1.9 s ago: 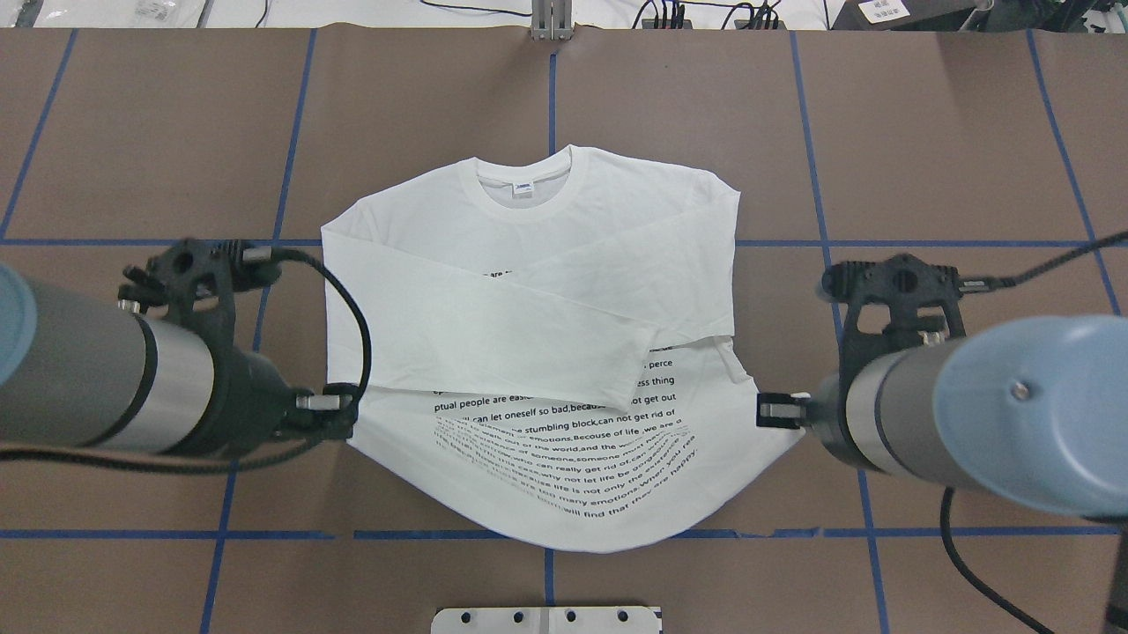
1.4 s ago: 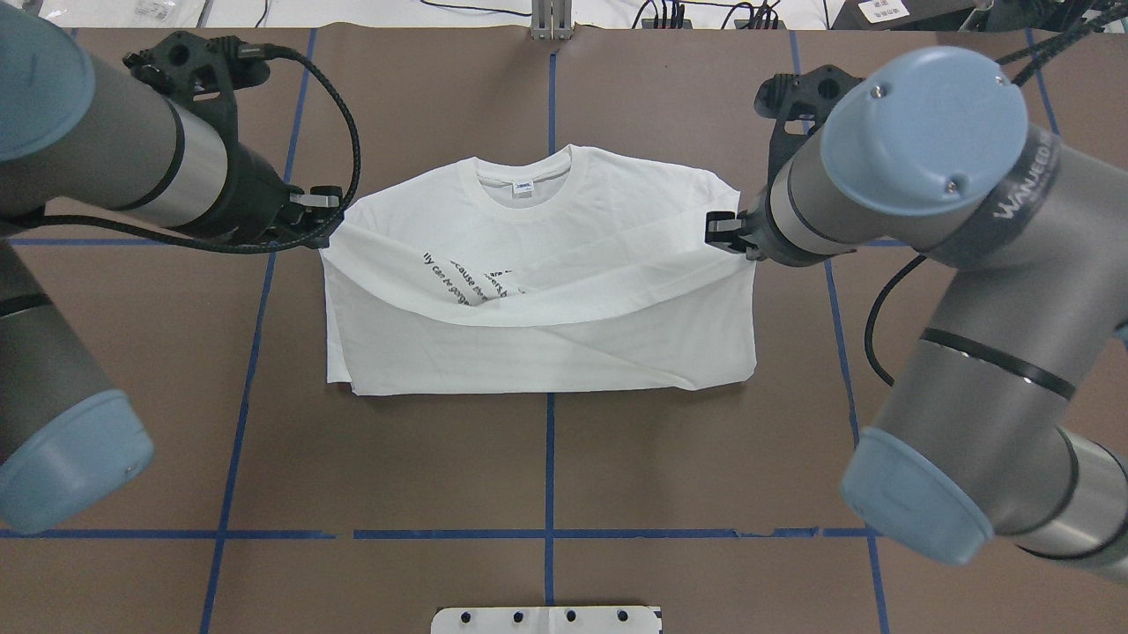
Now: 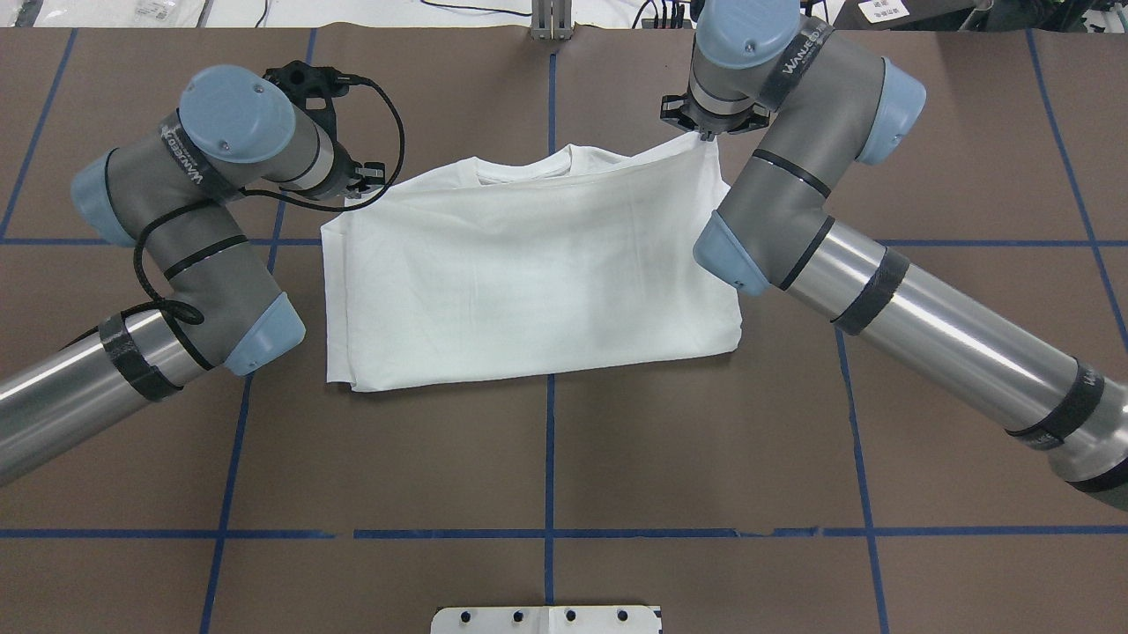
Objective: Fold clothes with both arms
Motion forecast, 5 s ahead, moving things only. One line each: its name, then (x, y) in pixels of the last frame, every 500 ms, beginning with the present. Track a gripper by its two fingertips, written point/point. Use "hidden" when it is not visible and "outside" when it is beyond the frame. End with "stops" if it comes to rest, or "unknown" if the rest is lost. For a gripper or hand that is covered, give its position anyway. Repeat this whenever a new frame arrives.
white long-sleeved shirt: (538, 269) (538, 269) (538, 271) (538, 271) (538, 271) (538, 271) (538, 271) (538, 271) (537, 271) (513, 263) (451, 246)
robot's left gripper: (355, 191)/(357, 191) (356, 195)/(358, 195) (333, 195)/(383, 195) (302, 264)/(368, 260) (328, 365)/(393, 354) (339, 388)/(398, 377) (349, 389)/(397, 381) (365, 385)/(405, 378) (376, 370)/(377, 370) (323, 327)/(324, 327) (241, 209)/(242, 209)
robot's right gripper: (705, 133)/(707, 134) (707, 141)/(709, 141) (683, 141)/(727, 141) (666, 146)/(731, 146) (668, 149)/(733, 149) (667, 148)/(732, 148) (665, 147)/(731, 147) (664, 148)/(729, 148) (661, 148)/(727, 149) (656, 152)/(722, 152) (652, 155)/(718, 156)

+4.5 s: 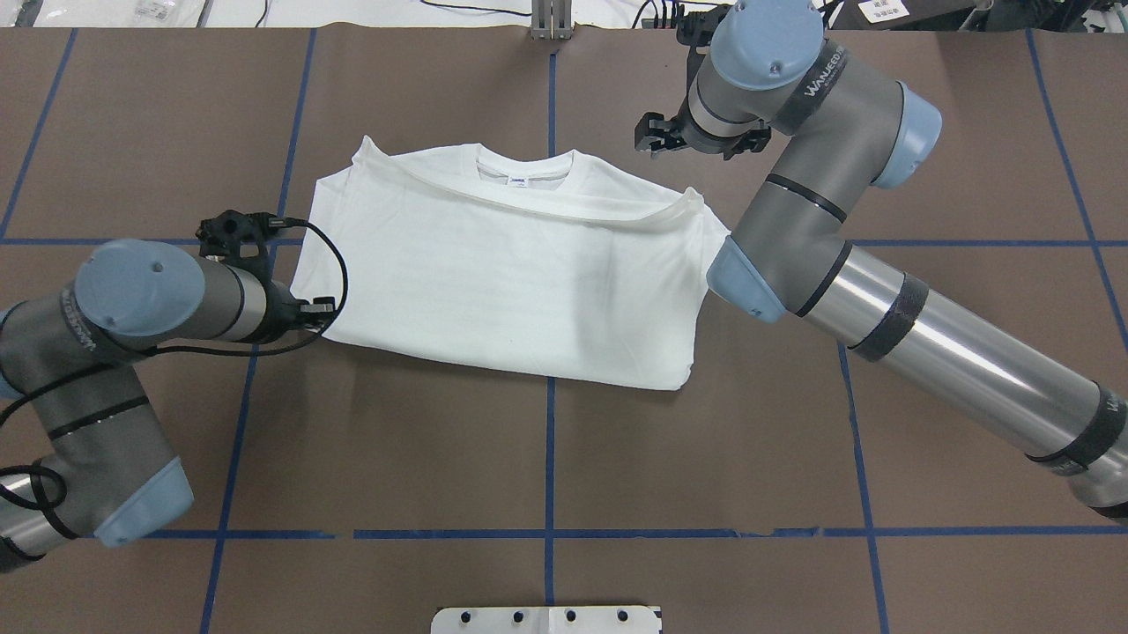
white long-sleeved shirt: (511, 262) (447, 245) (412, 223) stops
robot's left gripper: (317, 320)/(318, 320) (239, 200)/(240, 200) (246, 100)/(248, 101) (237, 79)/(279, 86) (221, 86)/(283, 96) (221, 88)/(285, 96) stops
robot's right gripper: (656, 152)/(721, 153) (652, 155)/(718, 156) (647, 155)/(713, 156) (598, 153)/(664, 158) (523, 161)/(584, 166) (510, 185)/(563, 188) (518, 195)/(557, 197) (521, 198)/(552, 199) (522, 202)/(551, 203) (523, 204)/(550, 206) (531, 206)/(535, 206)

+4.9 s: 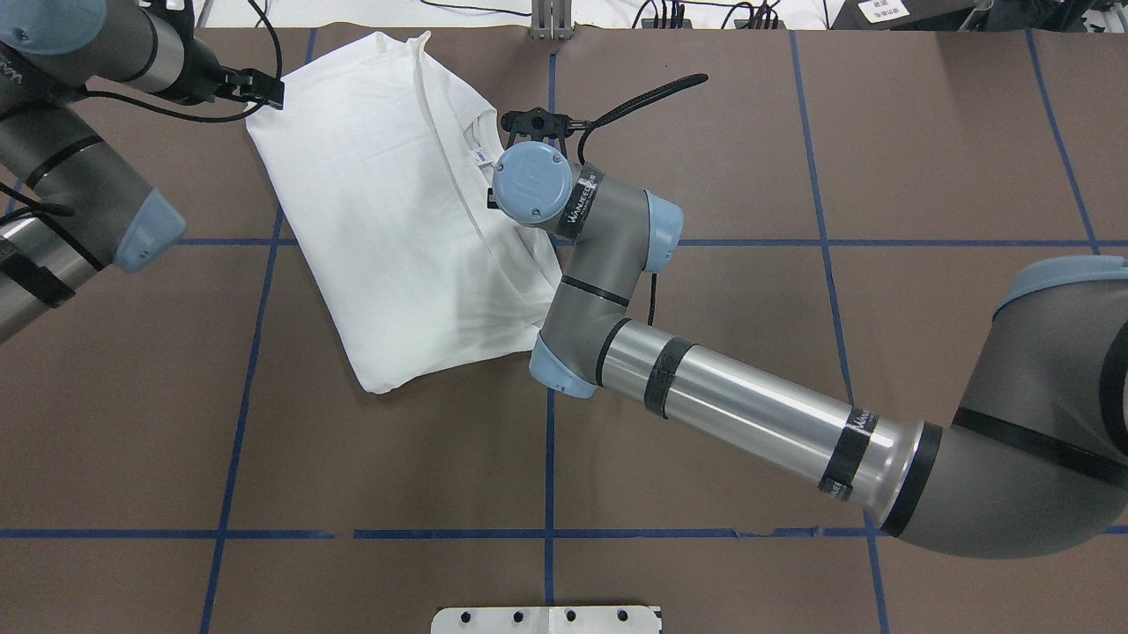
white long-sleeved shirt: (407, 218) (415, 223) (460, 260) (526, 291) (559, 310) stops
robot's left gripper: (217, 95)/(280, 102) (217, 95)/(280, 103) (222, 95)/(285, 102) (222, 97)/(285, 105) (224, 104)/(286, 111) (228, 109)/(289, 116) (227, 116)/(287, 124) stops
robot's right gripper: (531, 206)/(538, 206) (522, 210)/(524, 210) (581, 276)/(584, 277) (654, 315)/(657, 315) (686, 345)/(691, 345) (614, 292)/(668, 294) (588, 216)/(650, 214) (613, 194)/(671, 186) stops

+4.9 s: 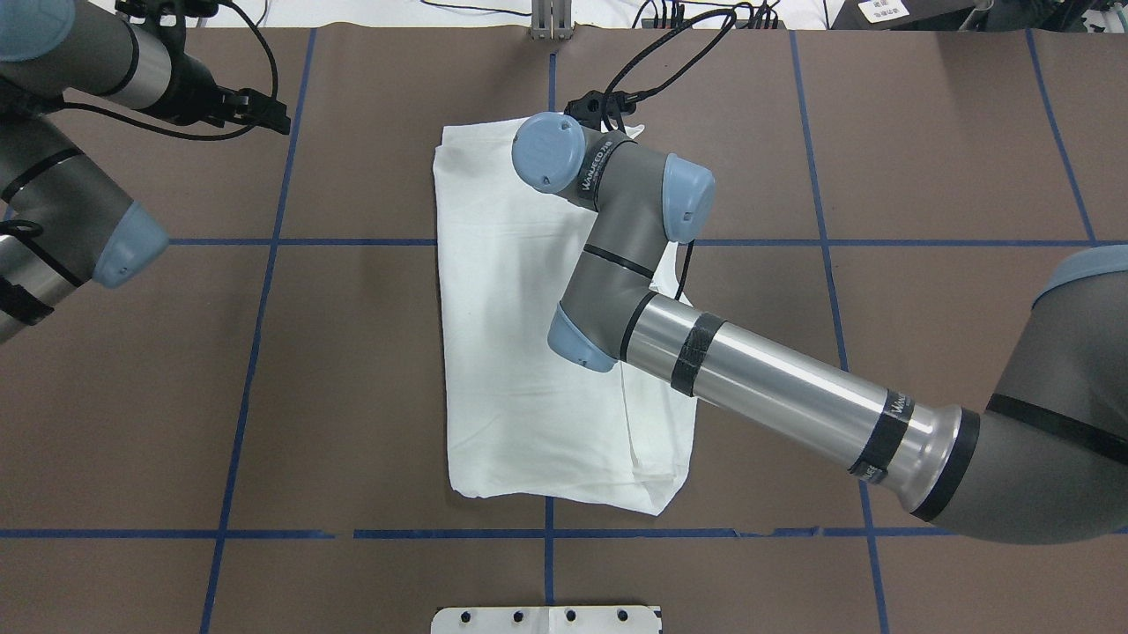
robot's left gripper: (227, 120)/(287, 127) (228, 120)/(288, 127) (228, 120)/(288, 128) (228, 120)/(288, 128) (228, 120)/(288, 128) (228, 120)/(288, 128) (228, 120)/(288, 128) (228, 120)/(288, 128) (228, 120)/(288, 127) (226, 120)/(287, 127) (243, 169)/(304, 164)
robot's right gripper: (611, 199)/(668, 191) (626, 203)/(682, 191) (671, 199)/(725, 175) (683, 195)/(738, 168) (610, 231)/(671, 218) (607, 289)/(669, 277) (624, 303)/(685, 290) (638, 312)/(698, 299) (694, 351)/(757, 335) (710, 359)/(775, 341) (666, 354)/(737, 343)

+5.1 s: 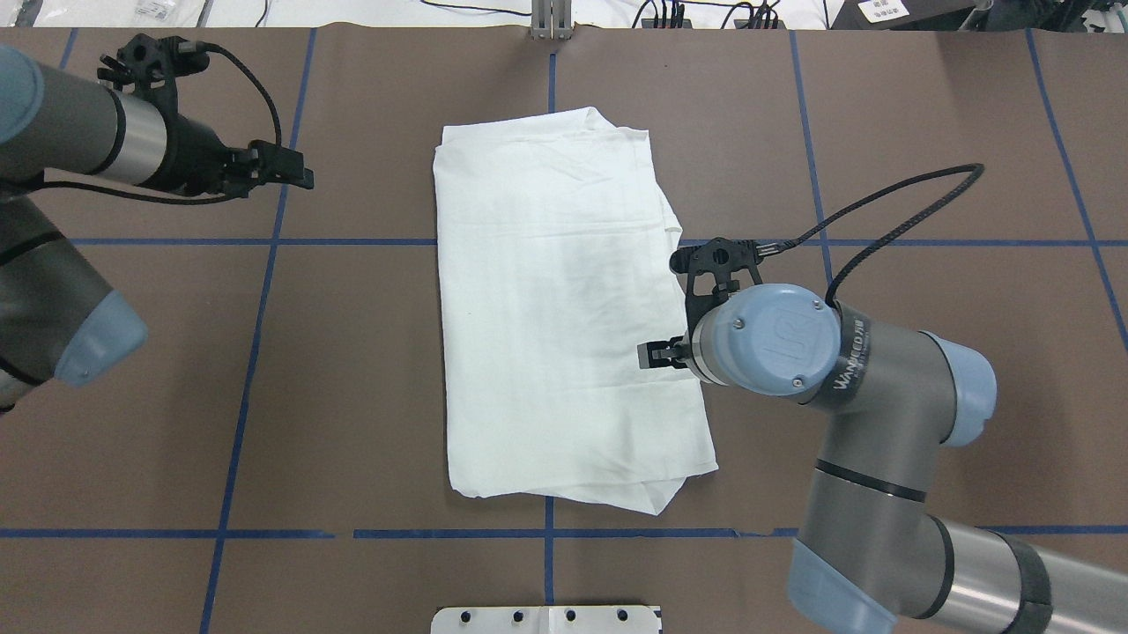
robot's left gripper: (252, 189)/(312, 182) (336, 329)/(395, 308) (415, 409)/(464, 379) (440, 466)/(489, 439) (442, 479)/(492, 454) (452, 478)/(502, 454) (459, 474)/(504, 452) (485, 464)/(493, 460) (490, 462)/(493, 460) stops
robot's right gripper: (664, 355)/(735, 347) (684, 361)/(747, 374) (685, 362)/(746, 381) (684, 364)/(745, 382) (684, 364)/(744, 382) (684, 364)/(744, 382) (684, 364)/(744, 382) (683, 367)/(744, 385) (676, 398)/(733, 432) (637, 439)/(683, 490) (625, 448)/(665, 502)

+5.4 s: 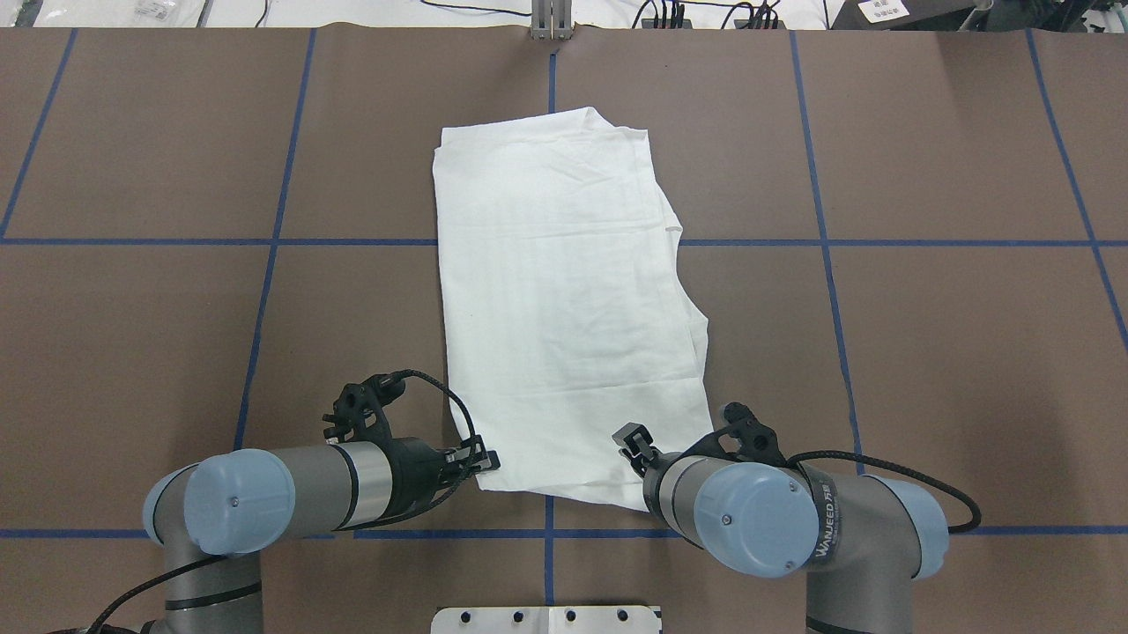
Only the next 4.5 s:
white long-sleeved shirt: (566, 313) (567, 314) (567, 317) (567, 317) (567, 317) (567, 317) (567, 317) (568, 319) (572, 332) (575, 344)
robot's right gripper: (626, 450)/(665, 503) (627, 451)/(665, 504) (627, 453)/(664, 506) (627, 461)/(658, 508) (625, 464)/(656, 511) (627, 471)/(660, 520) (628, 472)/(660, 519) (636, 481)/(644, 493) (636, 477)/(638, 481) (644, 495)/(647, 499)

